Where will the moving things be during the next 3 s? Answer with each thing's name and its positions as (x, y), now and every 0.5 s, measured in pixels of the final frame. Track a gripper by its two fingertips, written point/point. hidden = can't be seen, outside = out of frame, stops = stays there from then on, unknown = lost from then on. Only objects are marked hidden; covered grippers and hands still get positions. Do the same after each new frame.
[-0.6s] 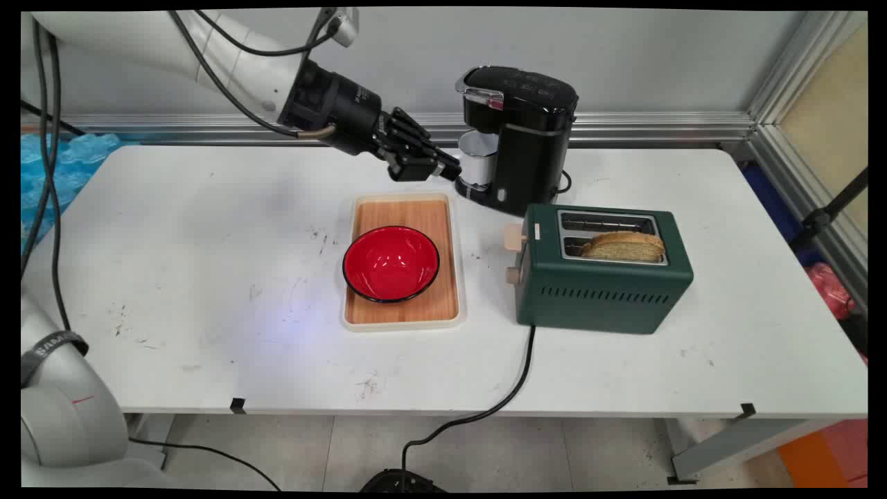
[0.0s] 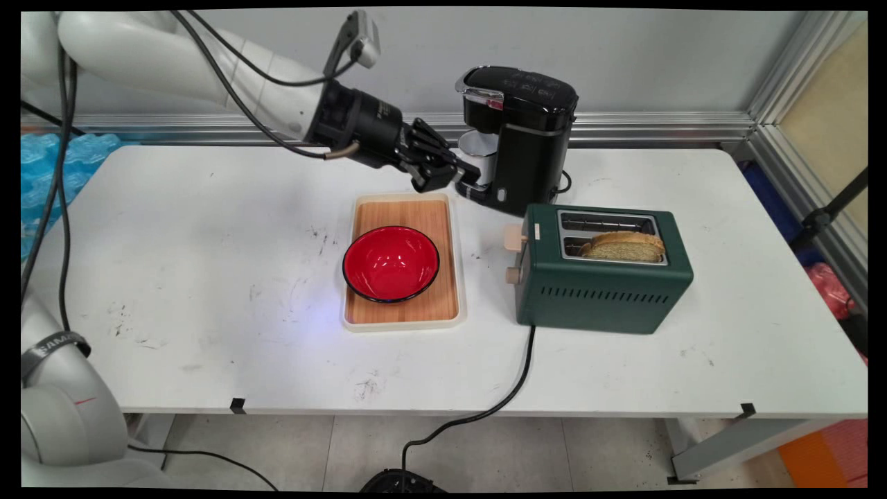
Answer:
black robot gripper: (475, 180)/(480, 172) (487, 200)/(490, 193) (497, 219)/(500, 212) (504, 230)/(508, 223) (513, 236)/(517, 229) (513, 243)/(517, 236) (513, 249)/(517, 243)

